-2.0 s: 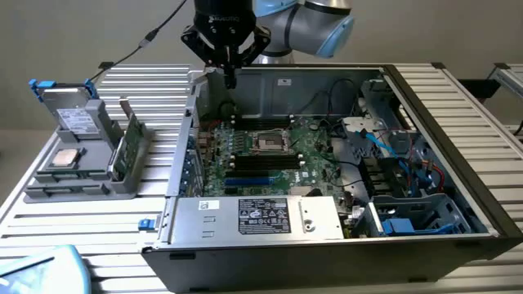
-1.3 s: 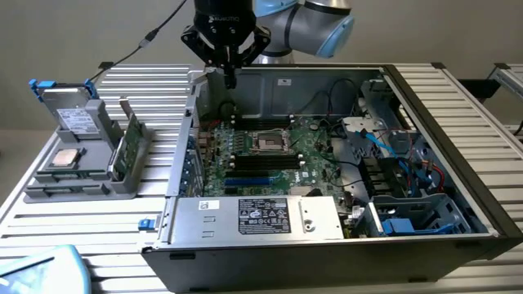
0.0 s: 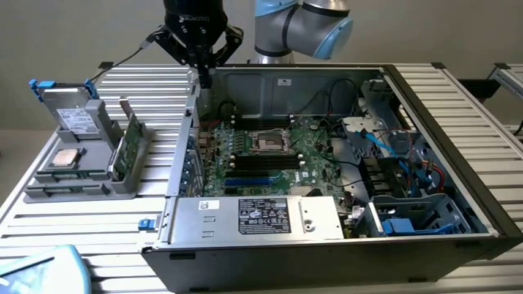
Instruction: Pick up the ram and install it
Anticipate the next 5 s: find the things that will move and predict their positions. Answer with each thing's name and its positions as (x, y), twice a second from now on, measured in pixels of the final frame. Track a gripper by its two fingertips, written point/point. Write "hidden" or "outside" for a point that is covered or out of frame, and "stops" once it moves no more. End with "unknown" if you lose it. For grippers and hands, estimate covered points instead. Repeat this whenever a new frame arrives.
gripper: (206, 84)/(205, 84) (192, 85)/(192, 85) (178, 86)/(178, 86) (164, 86)/(164, 86) (150, 87)/(150, 87) (136, 88)/(136, 88) (122, 89)/(122, 89) (108, 89)/(108, 89) (94, 90)/(94, 90) (80, 92)/(79, 92) (66, 93)/(66, 93)

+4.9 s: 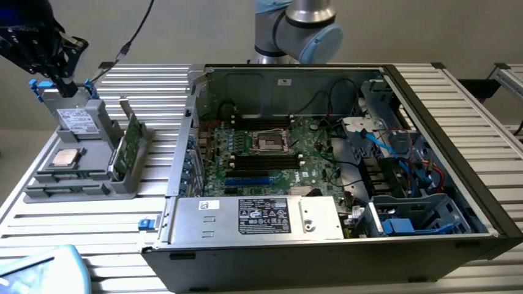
gripper: (69, 93)/(69, 93) (57, 95)/(56, 95) (47, 98)/(47, 98) (38, 104)/(37, 104) (34, 108)/(33, 108) stops

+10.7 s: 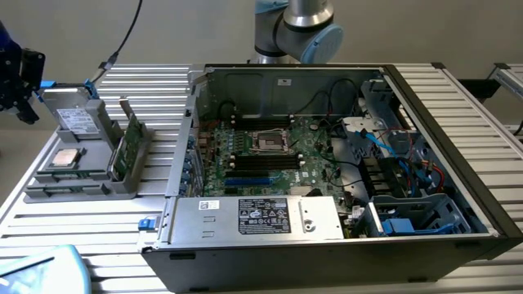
gripper: (31, 119)/(31, 119) (31, 119)/(31, 120) (31, 120)/(31, 121) (31, 121)/(30, 122) (30, 122)/(30, 123) (30, 124)/(30, 124) (29, 124)/(29, 125) (30, 124)/(28, 126) (31, 122)/(28, 129) (34, 127)/(30, 134) (35, 134)/(32, 140)

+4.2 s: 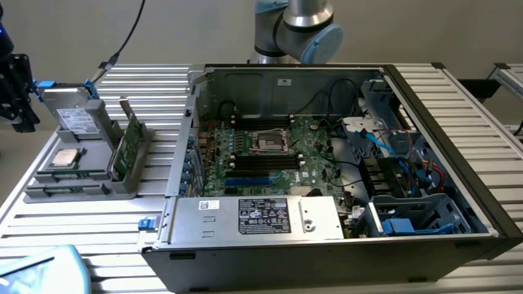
gripper: (32, 124)/(29, 130) (34, 130)/(31, 136) (36, 136)/(32, 143) (38, 142)/(35, 149) (41, 148)/(38, 155) (46, 151)/(41, 162) (51, 154)/(46, 165) stops

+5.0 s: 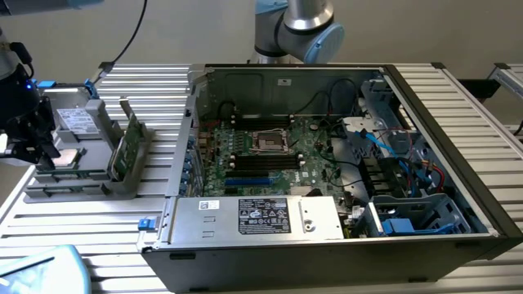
gripper: (53, 157)/(48, 168) (55, 160)/(50, 171) (58, 163)/(53, 174) (60, 166)/(56, 177) (62, 169)/(58, 180) (65, 172)/(61, 183) (67, 175)/(63, 186) (70, 178)/(66, 188) stops

